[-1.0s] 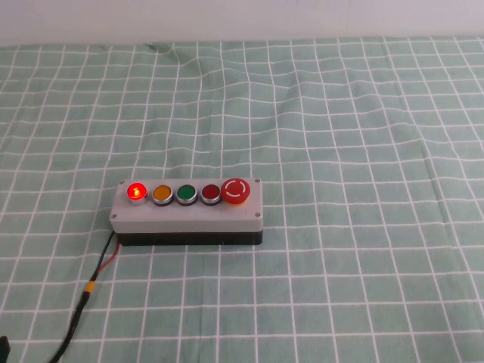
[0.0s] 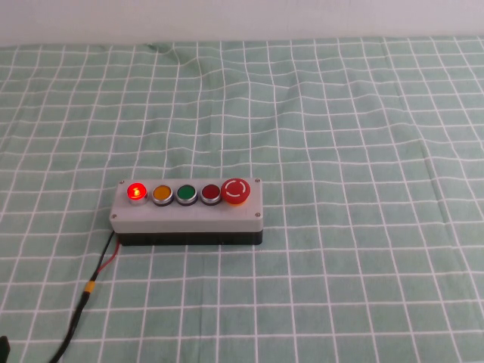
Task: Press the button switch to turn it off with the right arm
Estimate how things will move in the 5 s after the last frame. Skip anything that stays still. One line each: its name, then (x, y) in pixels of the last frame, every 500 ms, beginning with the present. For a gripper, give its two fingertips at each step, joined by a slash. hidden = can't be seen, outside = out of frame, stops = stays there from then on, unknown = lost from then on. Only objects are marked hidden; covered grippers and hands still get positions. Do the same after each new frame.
right gripper: outside outside outside outside (220, 142)/(224, 153) (185, 162)/(189, 171) (151, 182)/(154, 189) (149, 116)/(152, 125) (258, 74)/(262, 85) (359, 139)/(359, 149) (451, 228)/(446, 237)

